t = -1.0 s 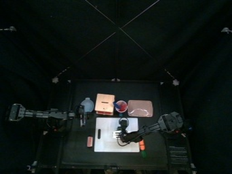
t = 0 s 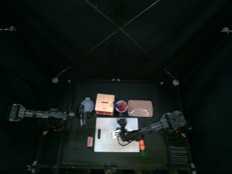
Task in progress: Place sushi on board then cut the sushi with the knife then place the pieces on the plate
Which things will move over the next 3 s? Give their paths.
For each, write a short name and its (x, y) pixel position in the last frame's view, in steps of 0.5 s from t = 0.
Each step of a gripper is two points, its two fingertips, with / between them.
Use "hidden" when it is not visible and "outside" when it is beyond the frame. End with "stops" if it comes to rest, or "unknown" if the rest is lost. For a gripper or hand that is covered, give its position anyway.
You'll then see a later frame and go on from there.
right gripper: (113, 137)/(113, 131) (118, 126)/(116, 121) (122, 115)/(119, 111) (125, 106)/(121, 103) (121, 105)/(117, 102) (121, 106)/(117, 104) (120, 107)/(117, 105)

